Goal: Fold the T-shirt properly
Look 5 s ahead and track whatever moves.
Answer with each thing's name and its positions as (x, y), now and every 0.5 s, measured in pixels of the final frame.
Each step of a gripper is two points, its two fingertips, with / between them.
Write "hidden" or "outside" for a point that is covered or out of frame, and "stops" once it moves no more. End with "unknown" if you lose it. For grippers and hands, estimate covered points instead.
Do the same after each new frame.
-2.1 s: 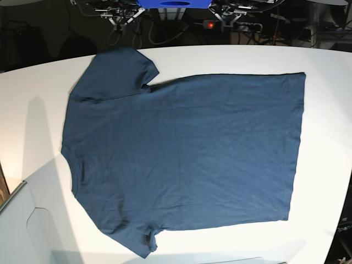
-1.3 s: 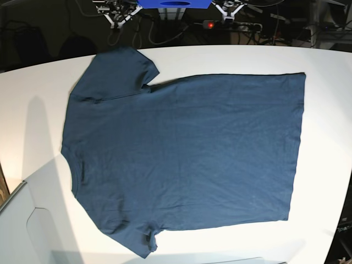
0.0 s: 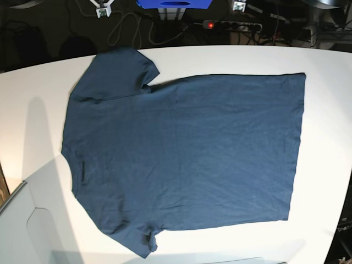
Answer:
robot's left gripper: outside (265, 23)/(265, 23) (292, 51)/(282, 51) (323, 73)/(309, 77) (320, 68)/(308, 74) (320, 75)/(309, 81) (319, 76)/(307, 82) (310, 78)/(300, 82) (305, 80)/(304, 80) stops
robot's right gripper: (107, 5)/(107, 5) (100, 30)/(99, 30) (99, 47)/(98, 47) (107, 56)/(94, 60) (107, 64)/(93, 68) (107, 63)/(93, 68) (107, 63)/(93, 67) (107, 63)/(93, 67) (109, 75)/(89, 81) (105, 74)/(87, 78) (98, 74)/(80, 78)

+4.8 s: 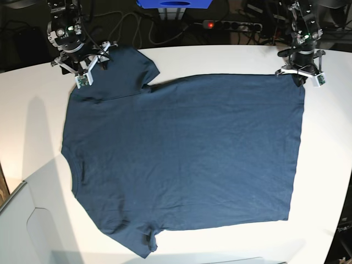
dark blue T-shirt: (179, 152) (179, 152) (180, 149) (180, 146) (180, 140) (179, 133) (179, 132) (182, 147) (183, 156) stops
robot's left gripper: (305, 80)/(304, 80) (305, 80)/(304, 80) (305, 78)/(304, 79) (311, 75)/(310, 76) (308, 63)/(307, 64) (310, 55)/(309, 55) (312, 69)/(311, 70) (327, 86)/(327, 87) (327, 96)/(327, 97) (325, 111)/(324, 111) (320, 117)/(319, 118)
robot's right gripper: (98, 74)/(79, 78) (97, 75)/(83, 78) (88, 77)/(87, 77) (90, 71)/(89, 71) (77, 64)/(76, 64) (80, 55)/(79, 55) (77, 75)/(76, 75) (80, 100)/(80, 100) (75, 124)/(74, 124) (73, 141)/(73, 141) (88, 152)/(87, 152)

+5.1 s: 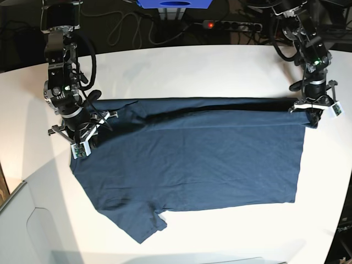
robot's left gripper: (320, 118)/(320, 119) (321, 124)/(320, 125) (320, 128)/(319, 129) (321, 134)/(320, 135) (324, 134)/(319, 138) (324, 127)/(319, 131) (329, 105)/(319, 115) (323, 99)/(313, 109) (318, 105)/(308, 114) (313, 109)/(308, 113) (310, 112)/(310, 112)
robot's right gripper: (88, 152)/(87, 152) (86, 159)/(86, 159) (87, 168)/(87, 168) (88, 167)/(87, 167) (86, 166)/(85, 166) (93, 163)/(78, 164) (94, 158)/(78, 160) (92, 143)/(75, 147) (88, 136)/(71, 139) (89, 136)/(72, 139) (76, 137)/(53, 138)

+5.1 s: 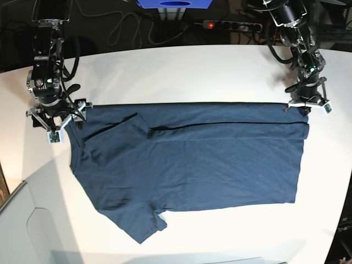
dark blue T-shirt: (184, 160) (184, 160) (181, 160) (178, 163) (177, 172) (177, 169) (173, 156) (169, 136) (167, 123) (166, 118) (165, 116)
robot's left gripper: (310, 113)/(310, 113) (310, 111)/(310, 112) (310, 111)/(309, 112) (314, 122)/(314, 122) (319, 139)/(318, 140) (318, 135)/(318, 135) (311, 110)/(311, 111) (303, 84)/(302, 85) (302, 63)/(301, 63) stops
robot's right gripper: (72, 132)/(50, 133) (68, 125)/(47, 124) (61, 121)/(59, 121) (54, 138)/(52, 138) (47, 171)/(45, 171) (48, 160)/(46, 160) (48, 130)/(46, 130) (39, 103)/(37, 103) (39, 96)/(37, 96) (40, 84)/(38, 84) (41, 83)/(39, 83)

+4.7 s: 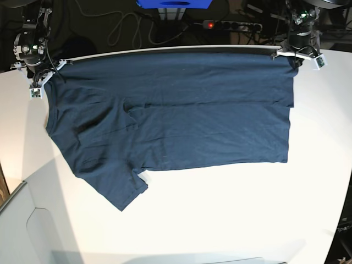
robot's left gripper: (303, 65)/(302, 66) (303, 62)/(302, 63) (307, 55)/(294, 63) (318, 72)/(300, 81) (325, 133)/(308, 142) (306, 161)/(289, 168) (299, 158)/(288, 162) (293, 160)/(293, 160) (294, 166)/(293, 166) (293, 162)/(293, 162) (293, 161)/(293, 161)
robot's right gripper: (41, 83)/(40, 83) (41, 85)/(38, 85) (41, 90)/(27, 89) (34, 109)/(20, 107) (56, 141)/(36, 141) (57, 135)/(37, 135) (57, 136)/(37, 136) (56, 146)/(35, 145) (63, 169)/(44, 170) (69, 188)/(52, 186) (85, 176)/(68, 178)

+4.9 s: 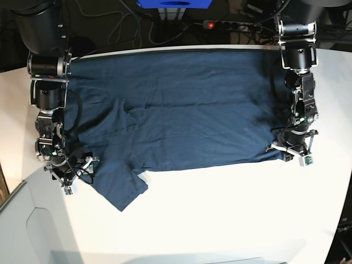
dark blue T-shirt: (165, 115) (166, 114) (166, 114) (167, 107) (167, 99) (166, 96) stops
robot's left gripper: (293, 161)/(293, 161) (293, 161)/(293, 161) (293, 163)/(292, 163) (299, 150)/(299, 150) (297, 127)/(296, 127) (294, 120)/(294, 120) (297, 113)/(287, 116) (302, 121)/(292, 126) (299, 117)/(289, 122) (299, 118)/(289, 122) (296, 121)/(291, 123)
robot's right gripper: (86, 179)/(69, 181) (82, 175)/(71, 177) (75, 175)/(74, 175) (67, 163)/(66, 163) (58, 146)/(57, 146) (60, 132)/(59, 133) (66, 134)/(51, 137) stops

